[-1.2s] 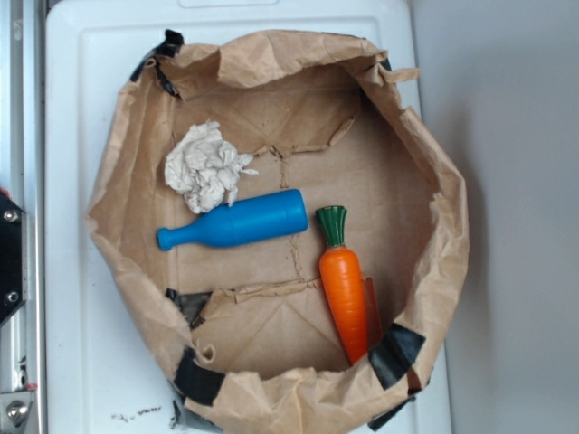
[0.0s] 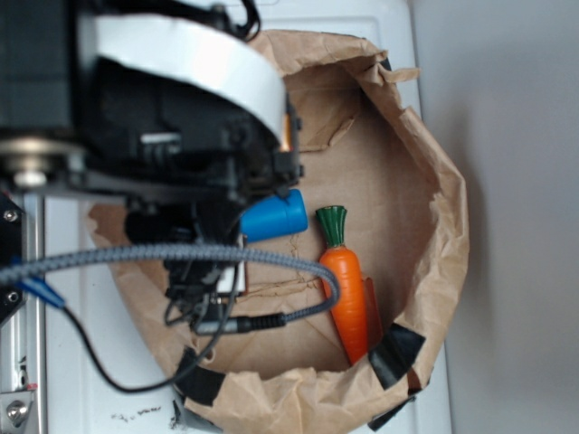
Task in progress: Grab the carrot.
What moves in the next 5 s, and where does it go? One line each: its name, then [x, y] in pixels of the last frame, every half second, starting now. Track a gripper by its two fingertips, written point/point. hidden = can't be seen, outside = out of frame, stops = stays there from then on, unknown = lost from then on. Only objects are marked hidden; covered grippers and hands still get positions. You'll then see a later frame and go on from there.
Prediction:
orange toy carrot: [344, 286] [344, 286] [344, 286] [344, 286] [344, 286] [344, 286] [346, 288] [354, 288] [355, 288] [351, 292] [335, 300]
robot's right gripper: [222, 139]/[229, 264] [228, 132]/[232, 257] [272, 162]/[242, 268] [277, 186]/[244, 281] [305, 222]/[275, 310] [339, 232]/[308, 315] [338, 233]/[306, 316] [378, 229]/[335, 299] [381, 245]/[333, 309] [372, 266]/[323, 326] [353, 281]/[314, 332]

